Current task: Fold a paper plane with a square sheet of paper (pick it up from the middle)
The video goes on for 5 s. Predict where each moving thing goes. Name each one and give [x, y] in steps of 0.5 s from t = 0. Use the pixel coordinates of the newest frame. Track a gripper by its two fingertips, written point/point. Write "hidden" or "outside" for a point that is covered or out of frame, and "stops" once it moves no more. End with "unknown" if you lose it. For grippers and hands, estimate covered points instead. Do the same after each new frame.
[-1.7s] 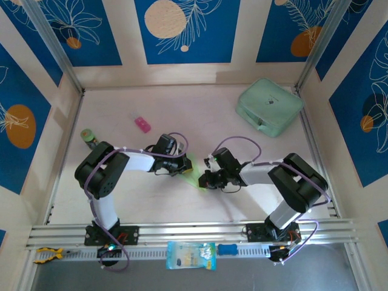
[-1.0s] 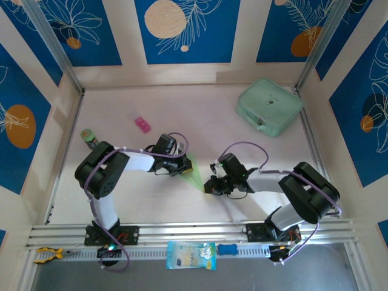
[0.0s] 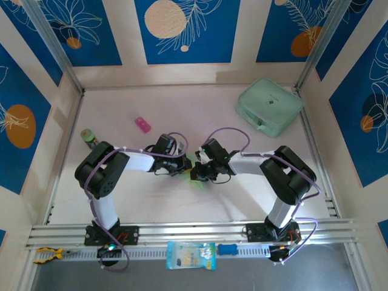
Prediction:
robot's left gripper: [192, 168]/[192, 168] [192, 168]/[192, 168] [192, 168]/[192, 168] [192, 168]/[192, 168] [192, 168]/[192, 168] [192, 168]/[192, 168] [193, 169]/[193, 169] [194, 176]/[194, 176] [192, 174]/[192, 174] [188, 169]/[188, 169] [185, 164]/[185, 164]
robot's right gripper: [191, 178]/[192, 178] [194, 180]/[194, 180] [194, 178]/[194, 178] [203, 189]/[203, 189] [201, 182]/[201, 182] [197, 180]/[197, 180] stops

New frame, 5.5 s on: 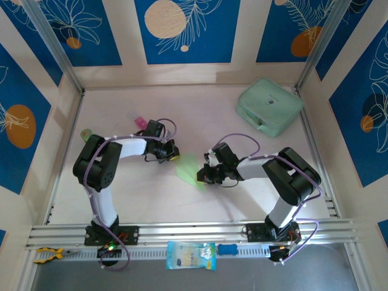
robot's left gripper: [178, 156]/[178, 156] [174, 153]/[175, 153] [179, 151]/[180, 151] [190, 165]/[190, 165] stops
robot's right gripper: [198, 180]/[198, 180] [198, 181]/[198, 181] [198, 181]/[198, 181] [199, 181]/[200, 181] [194, 179]/[194, 179] [205, 192]/[205, 192] [207, 189]/[211, 191] [206, 189]/[211, 192] [205, 189]/[209, 192] [202, 186]/[207, 188] [202, 184]/[206, 187]

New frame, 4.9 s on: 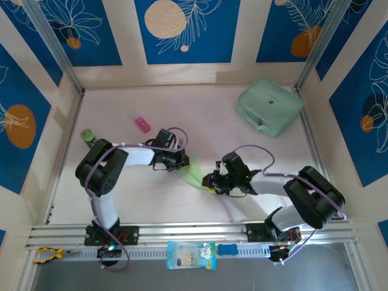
light green folded paper: [190, 171] [190, 171] [190, 171] [190, 171] [190, 171] [190, 171] [199, 165] [211, 156] [210, 158] [205, 164] [201, 169]
robot's left gripper: [189, 165]/[189, 165] [189, 165]/[189, 165] [189, 165]/[189, 165] [189, 165]/[189, 165] [188, 165]/[189, 164] [188, 159]/[191, 157] [178, 150]/[183, 148] [168, 148]/[174, 146] [159, 149]/[166, 147] [154, 151]/[161, 149] [153, 151]/[160, 148]
robot's right gripper: [202, 184]/[206, 187] [203, 184]/[207, 187] [203, 185]/[207, 187] [203, 184]/[206, 186] [204, 184]/[206, 186] [204, 184]/[205, 185] [208, 177]/[208, 177] [220, 168]/[221, 168] [225, 164]/[226, 163] [208, 180]/[211, 178] [200, 175]/[204, 174]

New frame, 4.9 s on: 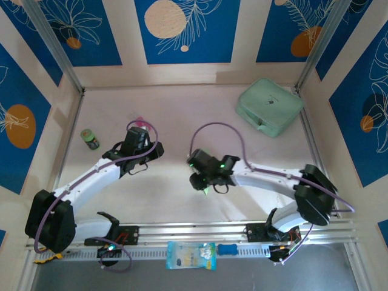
robot's left gripper: [153, 151]/[160, 148] [154, 152]/[162, 149] [156, 153]/[163, 150] [158, 155]/[165, 152] [168, 157]/[172, 155] [192, 158]/[194, 157] [192, 164]/[193, 164] [193, 168]/[194, 167] stops
robot's right gripper: [196, 181]/[202, 177] [202, 174]/[203, 175] [200, 178]/[202, 179] [190, 174]/[192, 176] [201, 161]/[203, 163] [212, 166]/[214, 167] [209, 168]/[211, 170] [209, 169]/[213, 173] [209, 173]/[213, 177] [206, 171]/[210, 175] [204, 168]/[207, 172]

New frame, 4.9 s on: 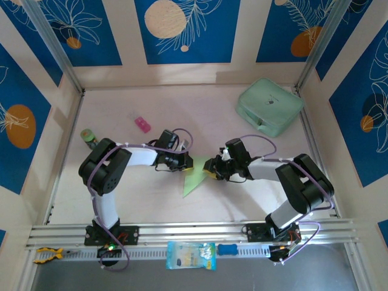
robot's left gripper: [193, 168]/[194, 168] [193, 168]/[194, 168] [193, 168]/[194, 168] [193, 169]/[193, 168] [193, 169]/[193, 169] [192, 170]/[193, 169] [192, 170]/[193, 169] [190, 165]/[194, 163] [188, 172]/[196, 174] [193, 177]/[201, 183] [191, 177]/[196, 181]
robot's right gripper: [204, 169]/[208, 172] [202, 167]/[205, 170] [203, 166]/[206, 169] [202, 164]/[205, 166] [201, 163]/[204, 165] [201, 165]/[204, 167] [201, 166]/[203, 167] [204, 165]/[204, 165] [214, 165]/[214, 165] stops

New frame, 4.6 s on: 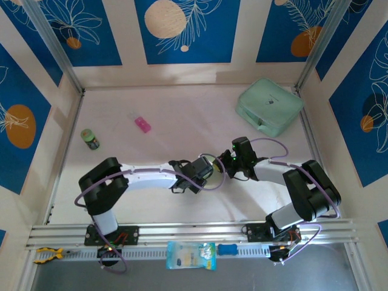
robot's left gripper: [192, 176]/[200, 183] [191, 177]/[196, 181] [192, 177]/[194, 180] [193, 178]/[193, 178] [196, 180]/[196, 180] [199, 181]/[199, 181] [202, 182]/[202, 182] stops
robot's right gripper: [214, 164]/[214, 164] [214, 164]/[214, 164] [214, 164]/[214, 164] [214, 164]/[214, 164] [221, 157]/[226, 163] [227, 156]/[232, 162] [217, 160]/[221, 164] [212, 168]/[213, 169] [207, 173]/[208, 173] [206, 169]/[206, 170] [206, 168]/[207, 169]

